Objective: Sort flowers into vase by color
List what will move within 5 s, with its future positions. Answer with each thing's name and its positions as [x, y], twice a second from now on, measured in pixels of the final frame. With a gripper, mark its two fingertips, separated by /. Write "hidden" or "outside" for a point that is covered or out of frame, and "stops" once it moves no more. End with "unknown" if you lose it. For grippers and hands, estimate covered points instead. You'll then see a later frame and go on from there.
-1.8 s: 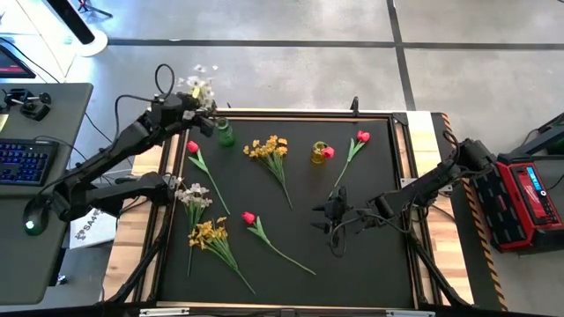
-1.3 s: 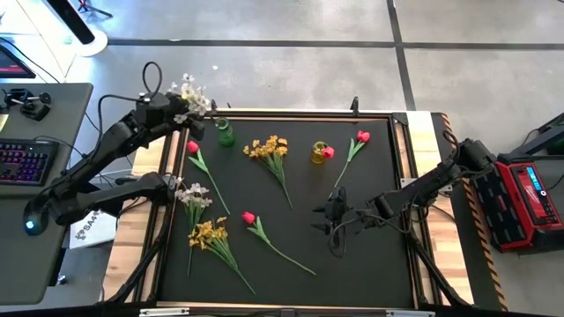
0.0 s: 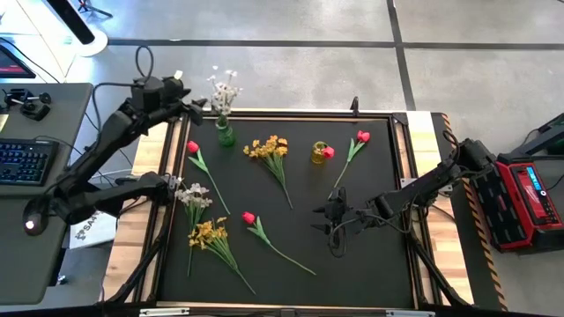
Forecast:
left gripper: [194, 100]/[208, 100] [201, 117]/[214, 124] [209, 135]/[221, 148] [221, 166]/[232, 179] [211, 191]/[224, 198] [209, 195]/[226, 194] [206, 194]/[222, 188] [211, 187]/[218, 185] [213, 183]/[218, 182] [218, 179]/[222, 177] [219, 180]/[223, 177]

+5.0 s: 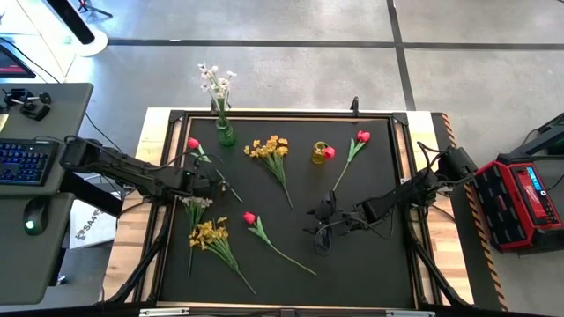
white flower bunch: [219, 99] [219, 99] [237, 104] [254, 110] [272, 105] stops
green glass vase: [226, 133] [226, 133] [240, 130] [253, 128] [263, 123] stops
red tulip: [213, 167] [213, 167] [229, 169] [244, 171] [256, 178] [258, 185] [266, 197] [281, 209] [289, 215] [315, 200] [346, 162]
left gripper: [219, 180]/[223, 177] [220, 180]/[224, 177] [231, 179]/[234, 179] [242, 178]/[245, 181] [252, 184]/[253, 187] [255, 189]/[256, 192] [263, 199]/[264, 202] [278, 210]/[278, 212] [283, 211]/[282, 217] [273, 201]/[271, 217] [264, 190]/[261, 211]
right gripper: [306, 212]/[303, 230] [306, 212]/[303, 230] [304, 218]/[303, 237] [302, 224]/[303, 243] [297, 224]/[299, 244] [295, 221]/[296, 240] [292, 217]/[292, 235] [289, 212]/[287, 228] [290, 213]/[290, 222] [314, 202]/[314, 206] [338, 165]/[338, 169]

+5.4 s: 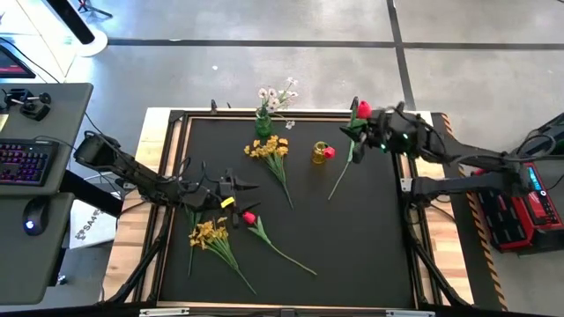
red tulip: [353, 126] [340, 121] [344, 113] [324, 123] [307, 131] stops
white flower bunch: [192, 218] [192, 218] [192, 218] [192, 218] [192, 218] [192, 218] [192, 218] [192, 218] [195, 217] [197, 210] [214, 177]
left gripper: [260, 186]/[261, 203] [260, 186]/[261, 203] [260, 186]/[261, 203] [259, 185]/[261, 202] [257, 182]/[259, 199] [247, 182]/[248, 199] [225, 195]/[231, 213] [192, 232]/[211, 232] [190, 234]/[196, 235] [190, 230]/[196, 231] [210, 187]/[213, 190]
right gripper: [340, 127]/[340, 130] [330, 126]/[330, 129] [334, 116]/[334, 120] [325, 123]/[324, 128] [338, 120]/[331, 131] [355, 149]/[348, 164] [344, 191]/[342, 207] [330, 200]/[328, 217] [324, 198]/[323, 215] stops

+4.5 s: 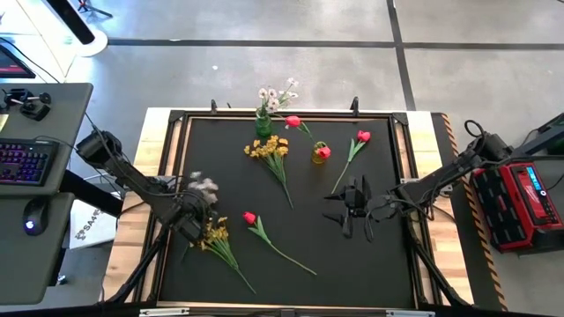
white flower bunch: [197, 210] [214, 177] [227, 144] [236, 114] [245, 83] [249, 78] [252, 81] [254, 84] [253, 86] [253, 89] [257, 90]
left gripper: [190, 230]/[196, 231] [210, 187]/[213, 190] [226, 149]/[228, 153] [237, 119]/[239, 123] [249, 90]/[251, 93] [253, 85]/[254, 89] [255, 88]/[256, 91] [256, 91]/[257, 94] stops

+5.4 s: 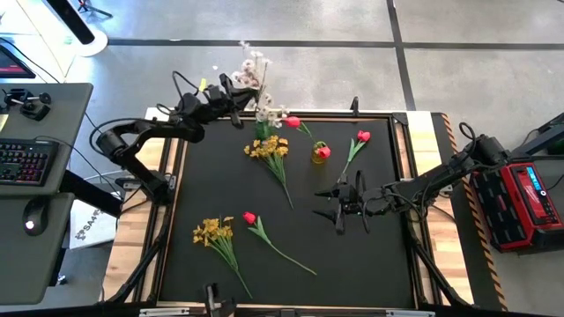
white flower bunch: [256, 85] [247, 81] [256, 86] [264, 98] [257, 103] stops
red tulip: [273, 243] [273, 243] [273, 243] [273, 243] [273, 243] [273, 243] [273, 243] [273, 243] [272, 245] [271, 247] [296, 226]
left gripper: [256, 90]/[257, 93] [251, 85]/[253, 89] [260, 91]/[261, 94] [264, 101]/[264, 106] [248, 102]/[255, 114] [242, 128]/[247, 139] [235, 154]/[238, 164] [230, 179]/[233, 188] [237, 203]/[237, 213] [244, 226]/[241, 238] [255, 237]/[252, 248]
right gripper: [314, 194]/[312, 210] [314, 194]/[312, 210] [314, 194]/[312, 210] [314, 194]/[312, 210] [314, 194]/[312, 210] [309, 204]/[308, 221] [304, 214]/[304, 232] [297, 226]/[298, 242] [287, 240]/[285, 250] [276, 254]/[272, 258] [302, 231]/[300, 234]

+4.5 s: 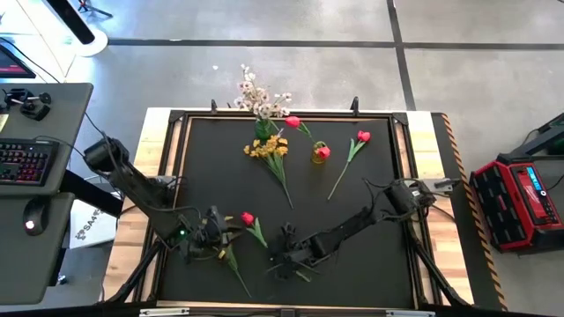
red tulip: [271, 247] [296, 226] [319, 207] [314, 225] [308, 228] [301, 234] [299, 227] [298, 224] [297, 221] [302, 211] [309, 201]
left gripper: [244, 226]/[241, 238] [255, 237]/[252, 248] [271, 235]/[268, 247] [294, 213]/[292, 235] [311, 217]/[308, 234] [315, 224]/[313, 234] [306, 225]/[305, 229] [302, 223]/[301, 227] [300, 220]/[299, 225] [297, 208]/[299, 219] [293, 194]/[297, 213]
right gripper: [276, 254]/[272, 258] [302, 231]/[300, 234] [324, 210]/[323, 214] [316, 226]/[315, 230] [310, 226]/[309, 230] [307, 231]/[307, 234] [304, 224]/[304, 230] [305, 214]/[303, 228] [304, 210]/[302, 223] [305, 208]/[304, 212] [309, 201]/[308, 204]

